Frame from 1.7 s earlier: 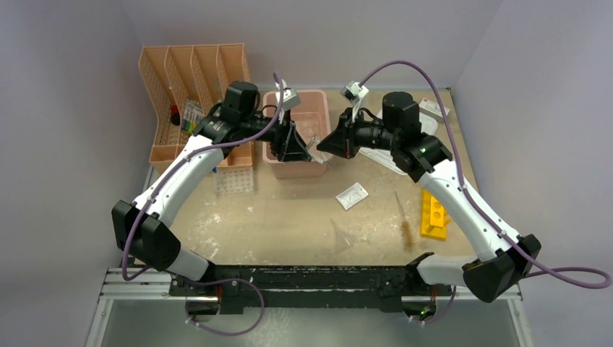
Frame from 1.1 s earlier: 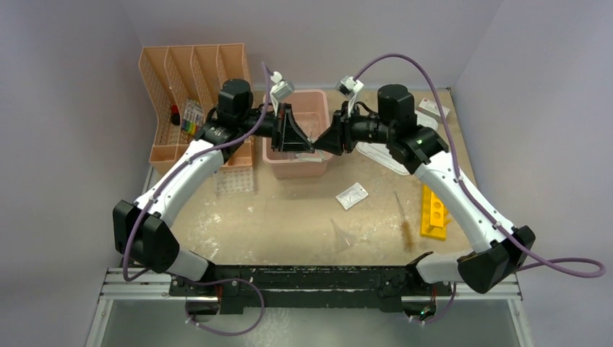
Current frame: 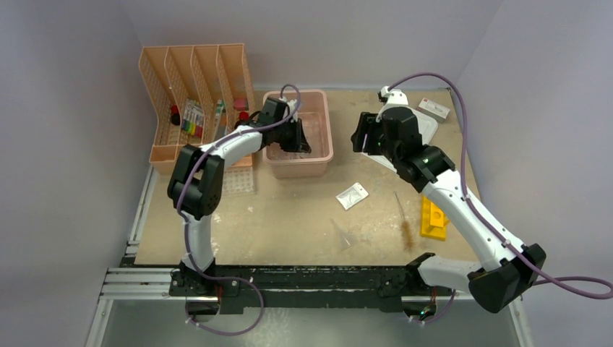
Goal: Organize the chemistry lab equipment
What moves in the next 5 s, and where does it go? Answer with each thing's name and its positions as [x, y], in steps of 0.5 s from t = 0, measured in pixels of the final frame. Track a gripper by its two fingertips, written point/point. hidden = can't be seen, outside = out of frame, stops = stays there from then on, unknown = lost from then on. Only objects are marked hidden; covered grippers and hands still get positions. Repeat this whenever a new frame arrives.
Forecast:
brown test tube brush: [403, 222] [403, 222] [403, 222] [403, 222] [398, 221] [391, 211] [383, 164] [335, 148] [288, 136] [286, 143] [288, 144]
robot's left gripper: [309, 151]/[311, 151] [307, 154]/[314, 154] [294, 143]/[307, 142] [277, 115]/[295, 114] [259, 103]/[283, 101] [262, 101]/[285, 99] [282, 110]/[299, 109] [253, 106]/[274, 104] [220, 116]/[244, 110] [221, 128]/[244, 121] [224, 129]/[248, 122]
robot's right gripper: [353, 136]/[371, 137] [359, 147]/[377, 148] [380, 184]/[402, 190] [385, 205]/[405, 208] [392, 209]/[402, 212] [389, 206]/[389, 206] [387, 145]/[387, 145] [332, 104]/[332, 104] [287, 118]/[287, 118] [282, 134]/[284, 135] [276, 121]/[287, 123]

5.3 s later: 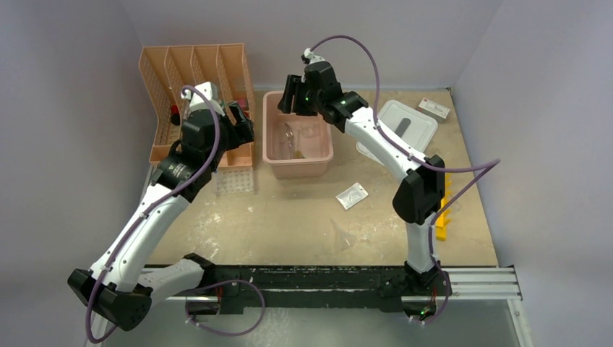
small white packet: [351, 196] [351, 196] [351, 196] [351, 196] [351, 196] [354, 191] [357, 183] [364, 163] [353, 165] [339, 168] [337, 170]
robot's left gripper: [226, 128]/[251, 122] [229, 128]/[257, 122] [245, 125]/[268, 121] [249, 127]/[272, 123] [251, 128]/[274, 124] [251, 128]/[274, 124] [264, 127]/[285, 124] [302, 131]/[318, 136] [328, 140]/[339, 150] [334, 153]/[339, 167] [338, 170]/[338, 172]
robot's right gripper: [280, 106]/[295, 107] [320, 125]/[338, 126] [360, 169]/[377, 173] [357, 186]/[370, 187] [354, 188]/[367, 188] [360, 187]/[360, 187] [367, 174]/[367, 174] [368, 151]/[368, 151] [356, 152]/[356, 152] [344, 155]/[344, 155] [341, 155]/[341, 155]

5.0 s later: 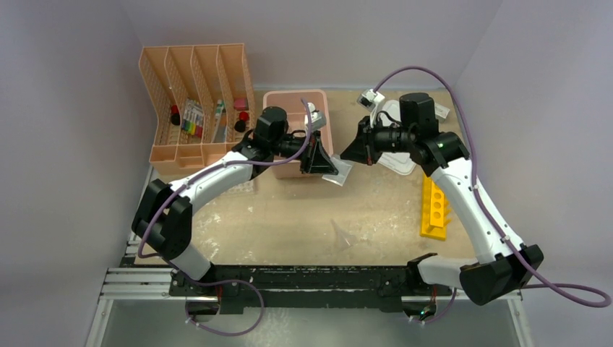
small white packet: [337, 170] [314, 147] [292, 135] [286, 146] stops
clear funnel: [343, 236] [343, 236] [343, 236] [343, 236] [343, 236] [343, 236] [343, 236] [340, 229] [322, 188] [313, 135] [302, 145]
robot's left gripper: [338, 170]/[338, 172] [316, 148]/[316, 149] [290, 130]/[291, 130] [285, 145]/[288, 145] [279, 126]/[286, 126] [264, 117]/[274, 116] [264, 120]/[276, 120] [262, 123]/[278, 122] [259, 121]/[276, 120] [240, 128]/[257, 125] [236, 139]/[253, 136]
robot's right gripper: [341, 155]/[341, 155] [345, 145]/[361, 139] [352, 156]/[367, 156] [352, 165]/[367, 167] [348, 182]/[365, 182] [329, 221]/[343, 214] [332, 225]/[338, 222] [333, 223]/[333, 223] [311, 171]/[311, 171] [305, 108]/[305, 108] [298, 131]/[298, 131]

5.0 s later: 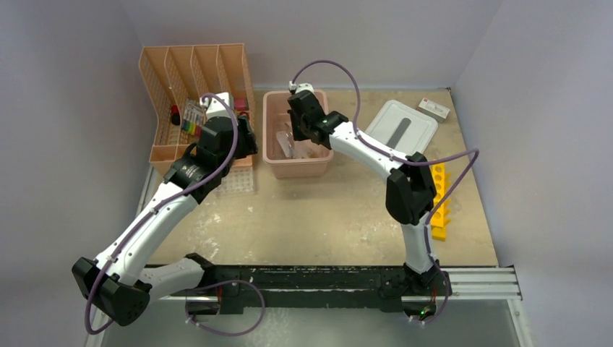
clear funnel: [302, 146] [305, 140] [306, 133] stops
white bin lid: [397, 136] [397, 136] [397, 136] [397, 136] [397, 136] [397, 136] [396, 138] [387, 148] [375, 161] [375, 161] [372, 155]
robot's left gripper: [236, 139]/[253, 136] [239, 140]/[256, 138] [240, 141]/[258, 139] [243, 136]/[270, 136] [266, 138]/[291, 138] [267, 134]/[292, 133] [266, 134]/[290, 134] [266, 132]/[291, 132] [264, 133]/[289, 133] [261, 135]/[286, 134] [268, 139]/[290, 135]
robot's right gripper: [298, 132]/[298, 132] [298, 145]/[298, 145] [291, 141]/[301, 140] [332, 99]/[347, 99] [369, 125]/[386, 128] [360, 135]/[369, 137] [356, 144]/[362, 145] [344, 173]/[351, 174] [345, 157]/[351, 158] [345, 156]/[352, 158] [345, 154]/[346, 154]

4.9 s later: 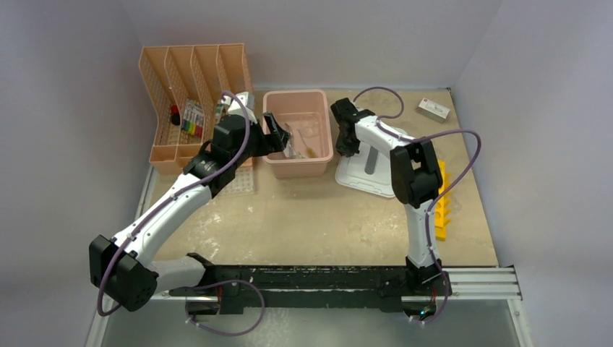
white bin lid: [372, 159] [375, 132] [368, 121] [355, 119] [342, 116] [316, 104] [298, 104] [301, 99] [302, 118] [299, 123] [299, 125]
robot's left gripper: [266, 138]/[289, 134] [280, 145]/[300, 140] [307, 145]/[324, 138] [323, 138]/[332, 133] [329, 137]/[331, 135] [296, 118]/[298, 117] [280, 121]/[282, 119] [281, 115]/[282, 113] [281, 134]/[282, 131] [264, 148]/[271, 141] [256, 149]/[268, 141]
robot's right gripper: [345, 154]/[346, 155] [347, 125]/[349, 125] [340, 119]/[342, 119] [330, 116]/[331, 117] [324, 114]/[330, 117] [346, 98]/[358, 104] [345, 121]/[358, 126] [336, 127]/[349, 131] [332, 128]/[345, 131] [327, 137]/[340, 138] [328, 137]/[335, 137]

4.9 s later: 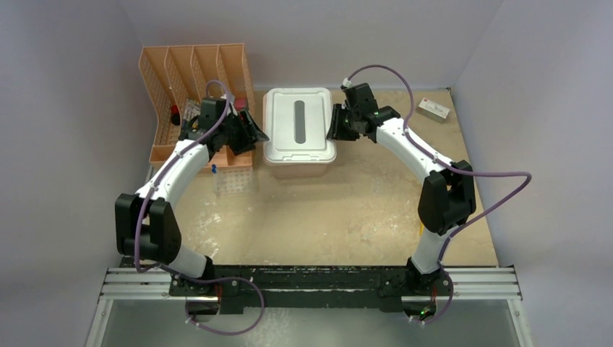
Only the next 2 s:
robot's left gripper: [256, 146]/[267, 138] [259, 151]/[268, 145] [256, 151]/[266, 145] [249, 136]/[262, 130] [231, 130]/[248, 123]
robot's right gripper: [328, 137]/[335, 137] [323, 136]/[330, 136] [325, 131]/[334, 132] [326, 126]/[338, 127] [357, 133]/[374, 135]

